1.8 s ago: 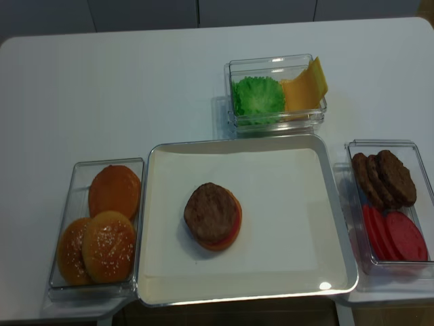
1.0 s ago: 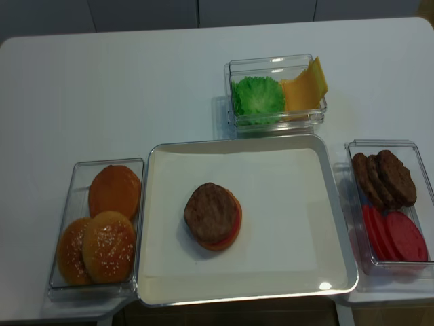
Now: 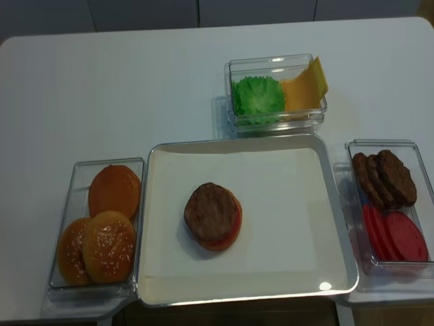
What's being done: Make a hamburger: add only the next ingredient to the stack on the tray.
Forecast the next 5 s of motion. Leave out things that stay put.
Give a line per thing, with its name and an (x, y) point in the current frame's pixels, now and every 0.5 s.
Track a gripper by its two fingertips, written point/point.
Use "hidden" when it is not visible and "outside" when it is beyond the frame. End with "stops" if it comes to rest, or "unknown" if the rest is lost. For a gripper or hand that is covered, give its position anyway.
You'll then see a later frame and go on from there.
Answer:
black robot gripper: outside outside (389, 200)/(401, 215) (375, 175)/(386, 189) (350, 134)/(360, 147) (325, 92)/(335, 104) (315, 73)/(323, 86) (315, 73)/(323, 86) (316, 77)/(321, 83) (319, 76)/(322, 81) (320, 75)/(323, 79)

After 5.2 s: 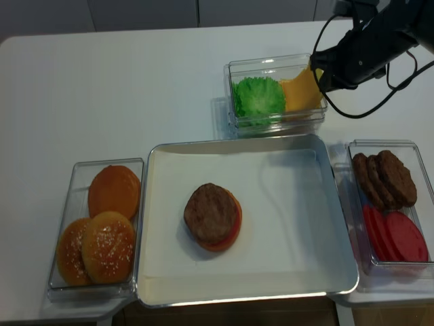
yellow cheese slice: (317, 84) (320, 78) (316, 77) (279, 112) (220, 171) (186, 203) (193, 210) (198, 211) (204, 212) (207, 214) (208, 216)
black robot gripper: (320, 75)/(323, 79) (325, 62)/(328, 66) (324, 58)/(327, 62) (286, 92)/(290, 97) (222, 152)/(226, 157) (186, 185)/(190, 190) (193, 194)/(197, 198) (201, 197)/(205, 201) (210, 200)/(214, 203) (218, 194)/(233, 201) (240, 182)/(257, 191)

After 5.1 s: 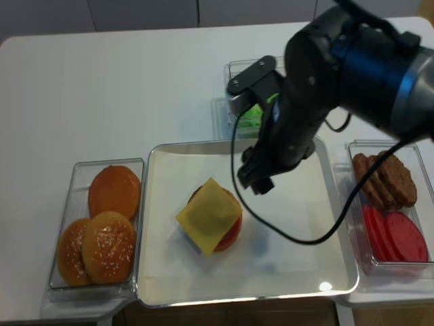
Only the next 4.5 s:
black robot gripper: (245, 179)/(262, 189) (319, 141)/(336, 151) (374, 206)/(391, 220) (404, 242)/(422, 258) outside outside outside outside outside outside

